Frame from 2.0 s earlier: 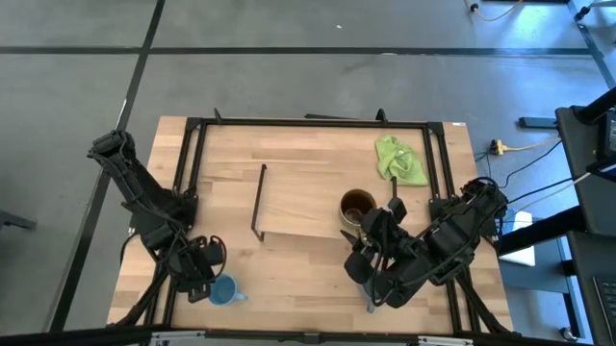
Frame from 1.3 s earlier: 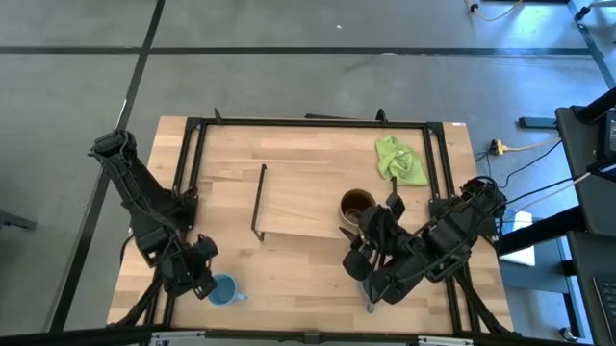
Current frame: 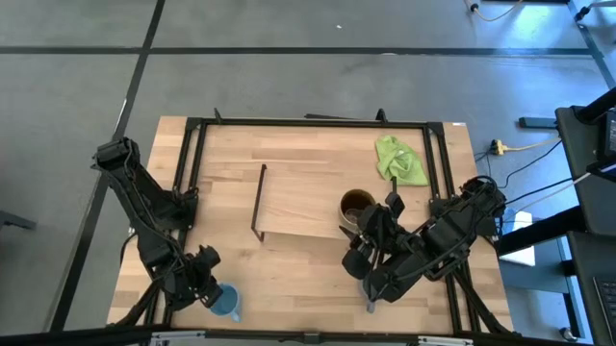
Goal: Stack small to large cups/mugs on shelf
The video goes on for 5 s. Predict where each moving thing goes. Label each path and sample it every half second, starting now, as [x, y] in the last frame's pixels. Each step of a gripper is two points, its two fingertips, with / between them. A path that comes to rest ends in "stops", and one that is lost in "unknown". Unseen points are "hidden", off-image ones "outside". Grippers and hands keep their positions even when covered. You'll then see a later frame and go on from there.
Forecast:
light blue mug: [225, 300] [221, 294] [220, 291] [226, 294] [237, 275] [265, 236] [293, 210] [305, 206] [307, 207] stops
robot's left gripper: [215, 286]/[217, 289] [212, 281]/[215, 284] [212, 277]/[214, 280] [221, 280]/[221, 281] [229, 257]/[229, 258] [260, 209]/[260, 210] [291, 186]/[291, 187] [299, 190]/[299, 191] [307, 191]/[307, 192] [310, 188]/[310, 189] [309, 194]/[309, 194]
robot's right gripper: [340, 227]/[350, 213] [339, 226]/[350, 211] [338, 223]/[349, 209] [338, 220]/[349, 206] [337, 216]/[349, 202] [363, 194]/[375, 180] [378, 201]/[388, 187] [378, 197]/[388, 184] [377, 197]/[388, 184] [377, 197]/[388, 184] [372, 203]/[382, 191]

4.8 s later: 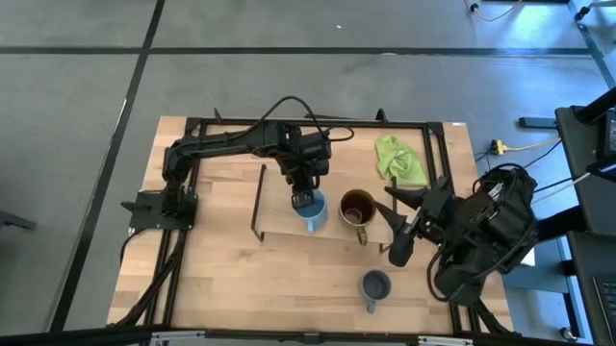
robot's left gripper: [309, 194]/[310, 195] [307, 194]/[307, 194] [309, 192]/[310, 193] [313, 193]/[313, 195] [312, 194]/[313, 196] [312, 189]/[312, 193] [303, 207]/[301, 212] [276, 211]/[274, 217] [266, 215]/[264, 221] [246, 203]/[244, 208] [244, 204]/[242, 209]
robot's right gripper: [374, 203]/[384, 189] [380, 197]/[390, 185] [382, 195]/[392, 183] [382, 195]/[392, 183] [385, 192]/[395, 181] [385, 192]/[395, 180] [379, 203]/[388, 192] [367, 185]/[378, 176] [369, 189]/[378, 183] [365, 203]/[373, 198] [372, 208]/[380, 204]

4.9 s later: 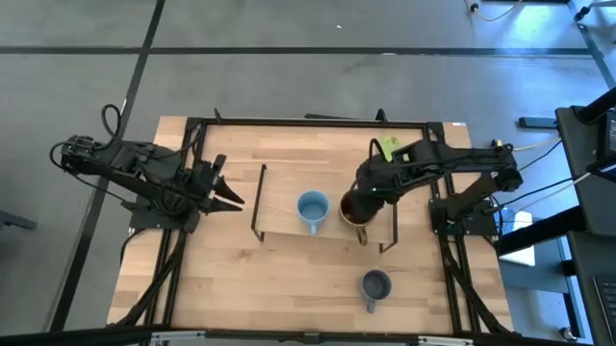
robot's right gripper: [368, 205]/[376, 200] [377, 203]/[386, 200] [375, 209]/[385, 204] [368, 211]/[379, 206] [371, 209]/[377, 206] [373, 208]/[375, 207] [375, 205]/[377, 204] [375, 204]/[377, 203] [376, 202]/[379, 201] [380, 206]/[383, 204] [380, 208]/[383, 207]

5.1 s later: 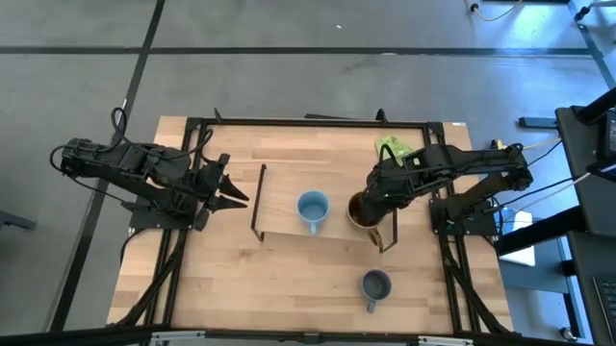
robot's left gripper: [249, 201]/[247, 206] [249, 201]/[247, 206] [254, 207]/[252, 212] [277, 212]/[275, 217] [290, 199]/[289, 204] stops
robot's right gripper: [379, 208]/[384, 206] [378, 205]/[385, 202] [375, 191]/[382, 187] [348, 191]/[352, 186] [318, 233]/[322, 226] [306, 260]/[310, 253] [301, 253]/[302, 247] [302, 261]/[302, 255] [307, 249]/[309, 244] [305, 248]/[305, 246] [304, 245]/[304, 244]

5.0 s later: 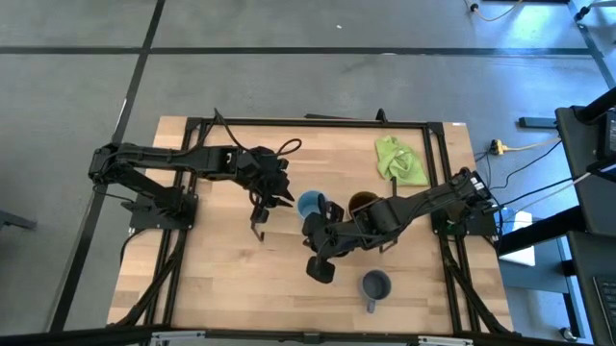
robot's left gripper: [294, 202]/[292, 206] [294, 202]/[292, 206] [294, 201]/[293, 206] [294, 201]/[293, 206] [294, 201]/[293, 206] [294, 201]/[293, 206] [294, 202]/[293, 206] [294, 201]/[293, 206] [288, 220]/[286, 224] [269, 254]/[267, 257] [249, 271]/[248, 275]
robot's right gripper: [304, 245]/[304, 244] [304, 242]/[304, 242] [311, 239]/[311, 238] [308, 237]/[308, 237] [309, 235]/[309, 235] [313, 234]/[313, 234] [315, 231]/[315, 230] [309, 240]/[311, 236] [316, 237]/[318, 229] [347, 272]/[349, 264] [376, 328]/[375, 320]

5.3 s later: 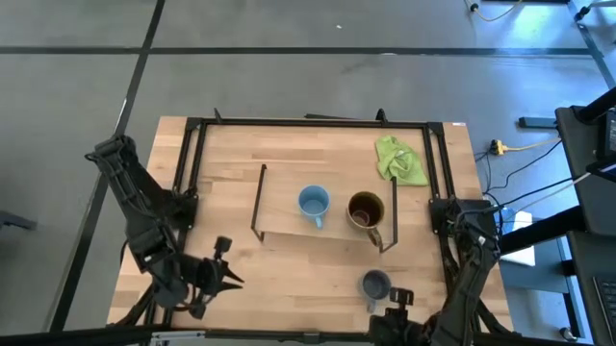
robot's left gripper: [244, 283]/[242, 286] [243, 284]/[241, 287] [243, 253]/[242, 256] [248, 253]/[247, 256] [251, 259]/[250, 263] stops
robot's right gripper: [380, 327]/[381, 319] [379, 307]/[383, 301] [365, 296]/[369, 291] [351, 309]/[355, 303] [357, 302]/[363, 298] [357, 298]/[363, 294] [369, 306]/[375, 303] [366, 304]/[372, 302] [365, 305]/[371, 303] [360, 304]/[366, 301] [361, 316]/[367, 314]

